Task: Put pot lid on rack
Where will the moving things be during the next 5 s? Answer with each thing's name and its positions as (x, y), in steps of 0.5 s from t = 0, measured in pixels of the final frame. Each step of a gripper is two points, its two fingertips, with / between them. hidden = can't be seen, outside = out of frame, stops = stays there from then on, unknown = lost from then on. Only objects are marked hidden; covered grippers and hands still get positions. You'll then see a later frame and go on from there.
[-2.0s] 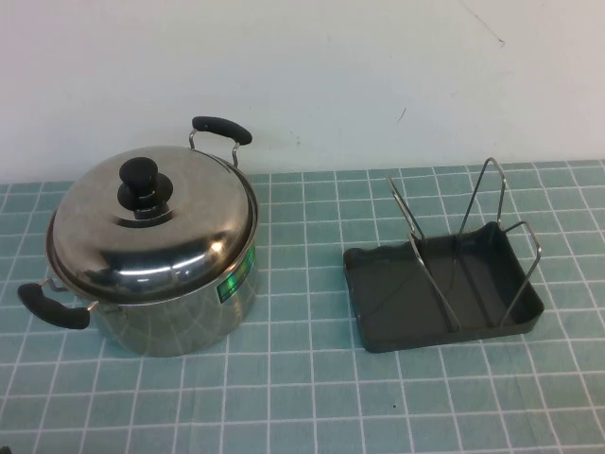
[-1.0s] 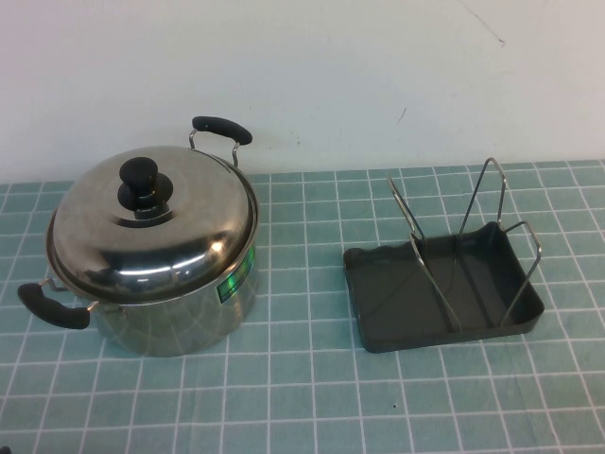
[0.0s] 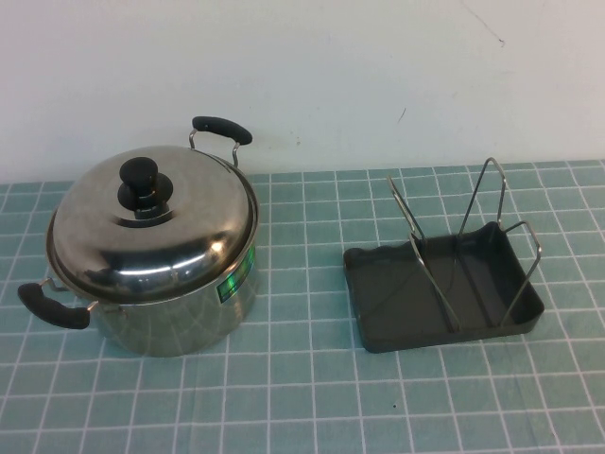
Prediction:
steel pot lid with black knob: (151, 222) (151, 222) (151, 222) (151, 222) (153, 222) (158, 161) (268, 86) (386, 92) (405, 104) (380, 92) (394, 69)
robot's left gripper: outside outside outside (65, 132)/(138, 150) (135, 150)/(174, 162) (129, 96)/(160, 107) outside outside outside outside outside
robot's right gripper: outside outside outside outside outside outside outside outside outside/(571, 142) (398, 121)/(401, 115) (401, 105)/(408, 94)

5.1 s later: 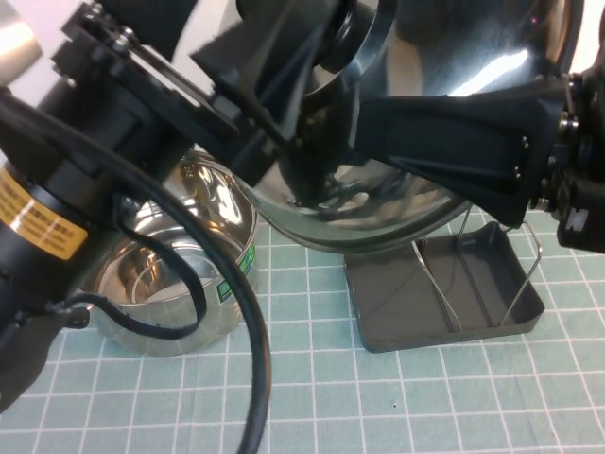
steel pot lid with black knob: (397, 64) (420, 49) (446, 83) (449, 127) (434, 190) (440, 208) (443, 215) (441, 215) (443, 215) stops
black rack with wire holders: (443, 274) (443, 274) (443, 274) (442, 274) (434, 274) stops
robot's left gripper: outside outside (210, 197)/(211, 197) (235, 318)/(235, 318) (241, 323)/(241, 323) (239, 315)/(239, 315) (237, 304)/(237, 304) (239, 311)/(239, 311) (238, 308)/(238, 308) (212, 285)/(212, 285) (127, 335)/(127, 335)
robot's right gripper: (402, 104)/(408, 93) (425, 66)/(437, 53) (414, 165)/(426, 149) (459, 172)/(471, 160) (436, 241)/(445, 228) (437, 254)/(448, 237) (441, 225)/(471, 187) (446, 216)/(478, 178) (454, 195)/(489, 156) (539, 111)/(551, 91) outside

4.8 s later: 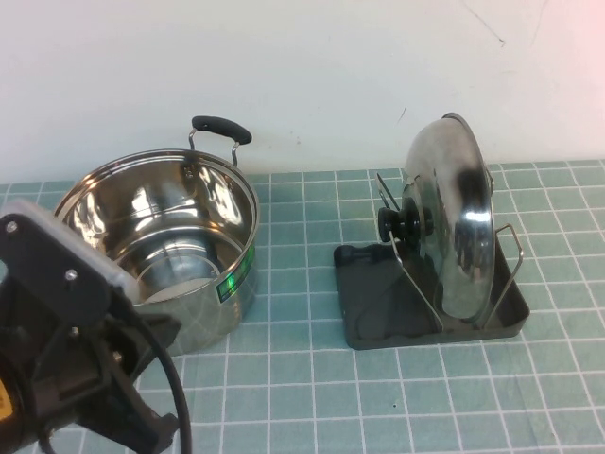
robot's left gripper: (175, 323)/(175, 323) outside outside outside outside outside stops

